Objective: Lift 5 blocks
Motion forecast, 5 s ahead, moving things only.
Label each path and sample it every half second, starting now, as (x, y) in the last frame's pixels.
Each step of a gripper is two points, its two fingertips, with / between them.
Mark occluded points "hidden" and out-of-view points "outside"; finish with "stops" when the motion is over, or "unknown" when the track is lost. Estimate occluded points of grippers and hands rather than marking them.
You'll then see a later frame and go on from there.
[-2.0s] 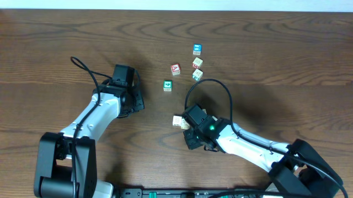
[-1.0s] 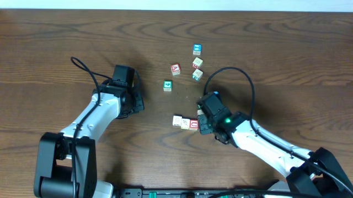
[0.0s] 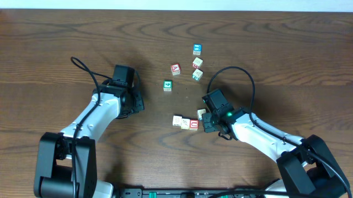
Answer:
white block with blue side: (202, 114) (202, 114) (202, 115) (202, 115) (202, 115) hidden (204, 122) (205, 123) stops
robot's right gripper: (211, 121)/(211, 121) (212, 111)/(212, 111) (205, 97)/(205, 97) (203, 101)/(203, 101) (200, 107)/(200, 107) (200, 111)/(200, 111) (202, 114)/(202, 114) (203, 112)/(203, 112) (212, 117)/(212, 117) (208, 122)/(208, 122) (209, 127)/(209, 127)

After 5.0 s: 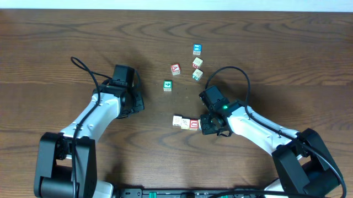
white picture block: (177, 121) (176, 121) (176, 121) (176, 121) (176, 121) (176, 121) (175, 121) (173, 121) (173, 121) (170, 122) (170, 122)
white block with yellow side: (185, 124) (185, 124) (185, 124) (185, 124) (185, 124) (185, 124) (183, 124) (180, 124) (180, 124) (178, 129) (177, 130)
red letter U block: (194, 125) (193, 125) (193, 125) (193, 125) (193, 125) (193, 125) (191, 125) (189, 125) (189, 125) (186, 128) (185, 129)
white block with blue side: (202, 125) (201, 125) (201, 125) (201, 125) (201, 125) (201, 125) (200, 125) (197, 125) (197, 125) (194, 127) (194, 128)
white block with red markings: hidden hidden hidden (221, 121) (218, 122) (214, 124) (207, 125) (205, 126) (205, 126) (202, 127) (202, 127)
robot's left gripper: (133, 107)/(134, 107) (133, 107)/(134, 107) (133, 107)/(134, 107) (133, 108)/(134, 108) (133, 108)/(134, 108) (133, 108)/(134, 108) (133, 108)/(134, 108) (140, 110)/(141, 110) (150, 112)/(151, 112) (165, 116)/(165, 116) (167, 117)/(168, 117)
robot's right gripper: (209, 127)/(209, 127) (206, 129)/(206, 129) (221, 138)/(221, 138) (233, 116)/(233, 116) (225, 118)/(225, 118) (219, 122)/(219, 122) (212, 127)/(212, 127) (211, 128)/(211, 128) (211, 127)/(211, 127) (207, 129)/(207, 129) (207, 129)/(207, 129)

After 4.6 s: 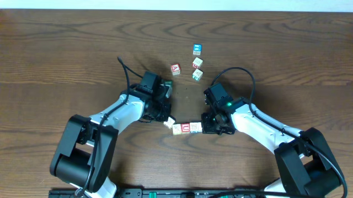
robot's left gripper: (167, 116)/(168, 116) (166, 117)/(167, 118) (160, 115)/(161, 115) (136, 102)/(137, 101) (111, 78)/(112, 78) (108, 94)/(109, 94) (109, 98)/(110, 98) (109, 99)/(110, 99) stops
robot's right gripper: (207, 129)/(207, 129) (208, 129)/(208, 129) (216, 133)/(216, 133) (211, 141)/(211, 141) (189, 156)/(189, 156) (179, 152)/(179, 152) (177, 145)/(177, 145) (176, 140)/(176, 140) (177, 136)/(177, 136) (177, 131)/(177, 131) (169, 130)/(177, 127)

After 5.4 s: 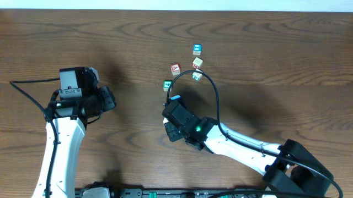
robot's left gripper: (109, 99)/(110, 99) (117, 94)/(118, 94) (141, 102)/(142, 102) (146, 104)/(147, 104) (143, 103)/(144, 103) stops
robot's right gripper: (172, 123)/(172, 123) (179, 102)/(179, 102) (214, 116)/(214, 116) (214, 135)/(214, 135) (197, 141)/(197, 141) (189, 139)/(189, 139) (187, 136)/(187, 136) (187, 135)/(187, 135) (183, 137)/(183, 137) (180, 131)/(180, 131) (183, 133)/(183, 133)

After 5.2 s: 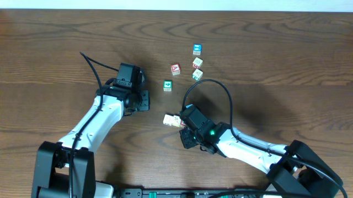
robot's left gripper: (141, 103)/(142, 103) (141, 103)/(142, 103) (141, 103)/(142, 103) (141, 103)/(142, 103) (141, 103)/(142, 103) (141, 103)/(142, 103) (141, 103)/(142, 103) (141, 103)/(142, 103) (141, 103)/(142, 103) (141, 103)/(142, 103) (143, 111)/(144, 111)
robot's right gripper: (185, 134)/(185, 134) (189, 135)/(189, 135) (194, 129)/(194, 129) (184, 140)/(184, 140) (183, 132)/(183, 132) (184, 130)/(184, 130) (186, 136)/(186, 136) (192, 145)/(192, 145) (202, 135)/(202, 135) (205, 130)/(205, 130) (211, 138)/(211, 138)

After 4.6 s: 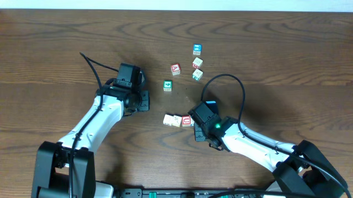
robot's left gripper: (141, 103)/(142, 103) (145, 111)/(146, 111) (147, 116)/(148, 116) (151, 117)/(152, 117) (161, 120)/(162, 120) stops
robot's right gripper: (204, 129)/(204, 129) (213, 140)/(213, 140) (218, 131)/(218, 131) (207, 121)/(207, 121) (205, 123)/(205, 123) (205, 123)/(205, 123) (213, 129)/(213, 129) (208, 136)/(208, 136) (202, 134)/(202, 134) (201, 132)/(201, 132) (201, 131)/(201, 131)

